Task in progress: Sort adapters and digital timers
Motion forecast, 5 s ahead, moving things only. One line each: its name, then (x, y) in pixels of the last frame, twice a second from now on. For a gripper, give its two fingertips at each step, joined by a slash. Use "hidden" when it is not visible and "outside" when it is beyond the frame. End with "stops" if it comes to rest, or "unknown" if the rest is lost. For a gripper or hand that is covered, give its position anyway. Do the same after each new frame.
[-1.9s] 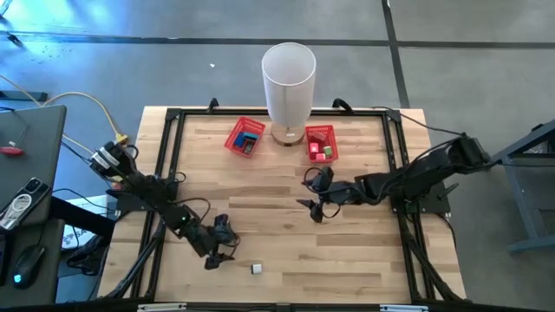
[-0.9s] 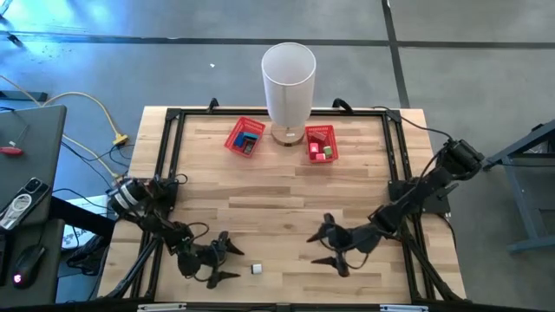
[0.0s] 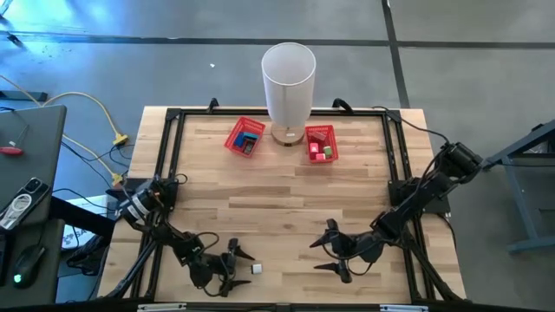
white plug adapter: (256, 269) (256, 269) (256, 268) (257, 267) (259, 264) (266, 264) (278, 251) (287, 242) (294, 234) (297, 229) (297, 228)
robot's left gripper: (254, 260)/(251, 281) (263, 256)/(259, 277) (264, 259)/(261, 276) (264, 262)/(262, 273) (264, 261)/(263, 268) (271, 265)/(270, 272) (283, 247)/(284, 254) (292, 235)/(294, 243) (299, 227)/(300, 234) (303, 223)/(303, 230) (303, 223)/(303, 230)
robot's right gripper: (314, 267)/(311, 248) (311, 266)/(308, 248) (311, 268)/(308, 249) (311, 268)/(308, 250) (315, 274)/(310, 256) (314, 273)/(311, 256) (304, 250)/(307, 237) (299, 241)/(303, 230) (296, 236)/(300, 226) (292, 232)/(296, 223) (293, 230)/(295, 226)

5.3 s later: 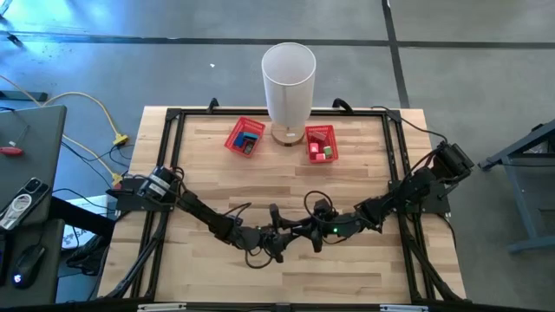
white plug adapter: (297, 229) (299, 229) (299, 225) (302, 221) (306, 226) (308, 231) (309, 233) (309, 234) (308, 237) stops
robot's left gripper: (302, 224)/(303, 232) (300, 233)/(300, 242) (298, 237)/(299, 247) (288, 237)/(291, 247) (277, 223)/(282, 232) (292, 252)/(292, 263) (292, 248)/(290, 259) (293, 235)/(291, 257) (295, 231)/(293, 253) (299, 237)/(299, 254) (301, 234)/(301, 249)
robot's right gripper: (293, 231)/(295, 226) (295, 230)/(296, 225) (295, 229)/(297, 224) (298, 221)/(301, 216) (304, 230)/(306, 223) (305, 233)/(306, 226) (306, 237)/(307, 229) (306, 237)/(307, 230) (306, 242)/(306, 234) stops

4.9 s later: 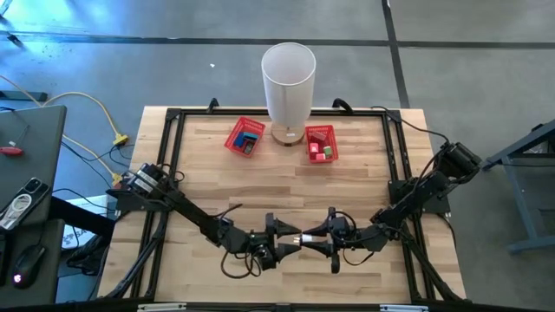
robot's left gripper: (301, 234)/(301, 249) (301, 235)/(301, 246) (301, 235)/(301, 246) (302, 233)/(302, 243) (302, 235)/(302, 242) (299, 229)/(301, 238) (302, 238)/(302, 246) (304, 231)/(305, 240) (304, 233)/(305, 242) (304, 232)/(305, 242) (303, 229)/(304, 247)

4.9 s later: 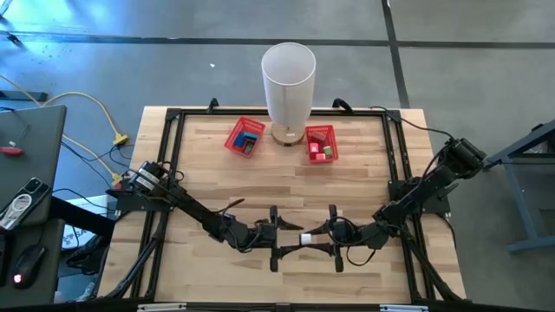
white plug adapter: (305, 239) (311, 244) (319, 228) (327, 201) (330, 174) (329, 155) (325, 146) (322, 144) (320, 145) hidden hidden
robot's left gripper: (304, 229)/(305, 245) (299, 225)/(302, 249) (300, 228)/(302, 251) (296, 228)/(297, 251) (291, 234)/(291, 257) (292, 220)/(294, 243) (284, 210)/(286, 233) (279, 205)/(282, 226) stops
robot's right gripper: (306, 245)/(306, 237) (312, 249)/(311, 241) (318, 235)/(319, 228) (326, 206)/(329, 200) (327, 178)/(331, 173) (330, 157)/(334, 152) (328, 142)/(332, 137) (319, 145)/(323, 140) (319, 149)/(322, 143) (318, 152)/(325, 142) (318, 156)/(325, 146)

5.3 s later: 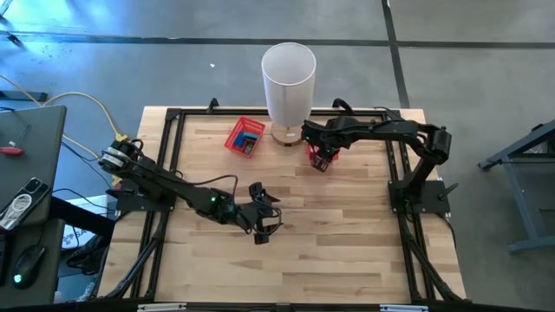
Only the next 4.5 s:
robot's left gripper: (280, 201)/(283, 223) (281, 201)/(284, 214) (281, 198)/(281, 198) (254, 176)/(254, 176) (223, 164)/(223, 164) (216, 175)/(216, 175) (213, 194)/(213, 194) (216, 195)/(216, 195) (221, 194)/(221, 194) (222, 189)/(222, 189)
robot's right gripper: (326, 154)/(329, 148) (327, 150)/(327, 150) (335, 155)/(335, 155) (353, 173)/(353, 173) (368, 170)/(368, 170) (349, 180)/(349, 180) (345, 188)/(345, 188) (345, 188)/(345, 188) (344, 190)/(344, 190) (342, 180)/(342, 180)

